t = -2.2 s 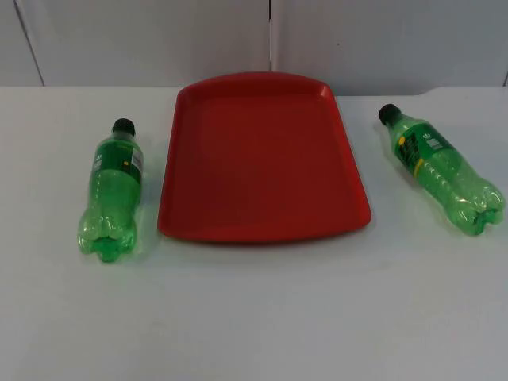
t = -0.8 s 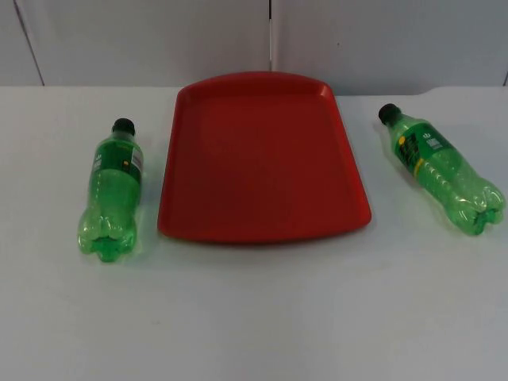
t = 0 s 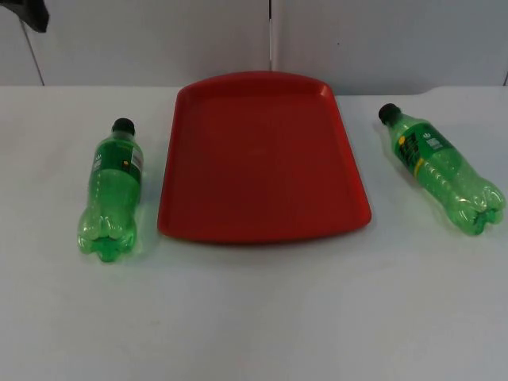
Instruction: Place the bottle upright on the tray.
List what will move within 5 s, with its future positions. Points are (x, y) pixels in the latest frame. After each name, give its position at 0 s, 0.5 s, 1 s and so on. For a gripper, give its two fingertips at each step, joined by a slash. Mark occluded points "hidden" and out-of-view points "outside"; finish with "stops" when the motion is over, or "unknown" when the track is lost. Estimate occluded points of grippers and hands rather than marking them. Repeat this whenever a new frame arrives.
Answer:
green plastic soda bottle: (113, 192) (113, 192) (113, 192) (113, 192) (113, 192) (113, 192) (113, 192) (112, 192) (110, 193) (131, 152) (169, 83)
robot's left gripper: outside/(31, 17) (6, 63)/(77, 60) (68, 117)/(132, 112) (88, 152)/(152, 149) (94, 167)/(156, 164) (93, 174)/(154, 172) (89, 177)/(150, 177) (94, 176)/(150, 175) (105, 178)/(140, 177) (104, 139)/(140, 136) outside

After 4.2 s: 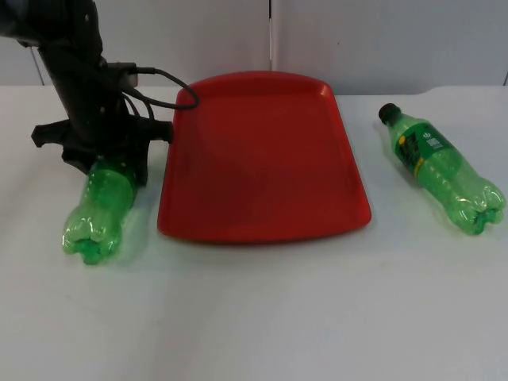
green plastic soda bottle: (109, 193) (146, 124) (184, 56) (215, 1) (221, 4) (227, 25) (232, 51) (238, 78) (240, 86) (244, 88) (237, 92)
robot's left gripper: (106, 180)/(140, 179) (99, 59)/(137, 54) outside outside outside outside outside/(265, 5) (240, 44)/(267, 56) (242, 56)/(269, 68) (248, 58)/(274, 71) (243, 54)/(283, 74)

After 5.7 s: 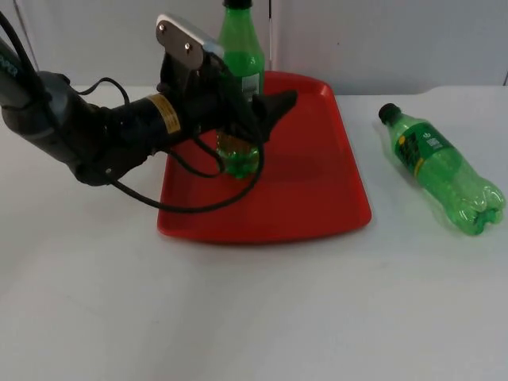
robot's left gripper: (251, 70)/(289, 95) (242, 87)/(275, 113) (215, 106)/(242, 131) (180, 151)/(191, 178) (119, 71)/(134, 81) outside outside outside outside outside outside

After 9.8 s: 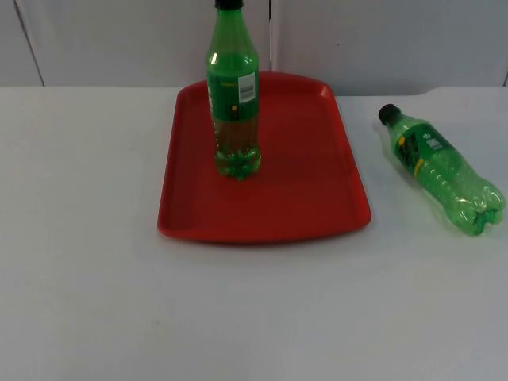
green plastic soda bottle: (444, 170) (444, 170) (444, 170) (444, 170) (444, 170) (444, 170) (444, 170) (444, 170) (444, 170) (444, 170) (449, 151)
robot's right gripper: outside outside outside outside outside (440, 80)/(499, 66) (404, 140)/(461, 129) (397, 151)/(451, 140) (392, 164)/(444, 155) (393, 162)/(444, 155) (406, 160)/(434, 156)

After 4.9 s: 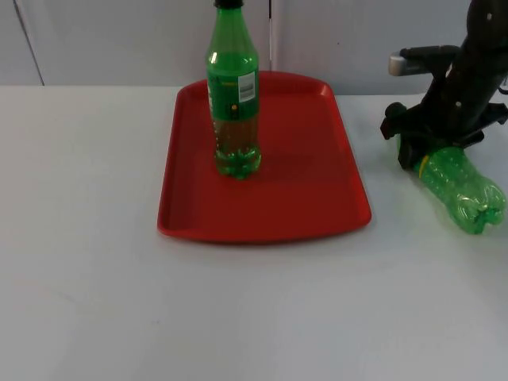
green plastic soda bottle: (448, 168) (454, 80) (431, 18) (377, 3) (337, 11) (303, 26) (309, 53) (310, 59) (308, 62) stops
robot's right gripper: (406, 162)/(433, 159) (417, 87)/(447, 83) outside outside outside outside (291, 32)/(319, 28) (293, 33)/(320, 29) (283, 36)/(310, 30) (270, 47)/(316, 36) (275, 55)/(321, 45)

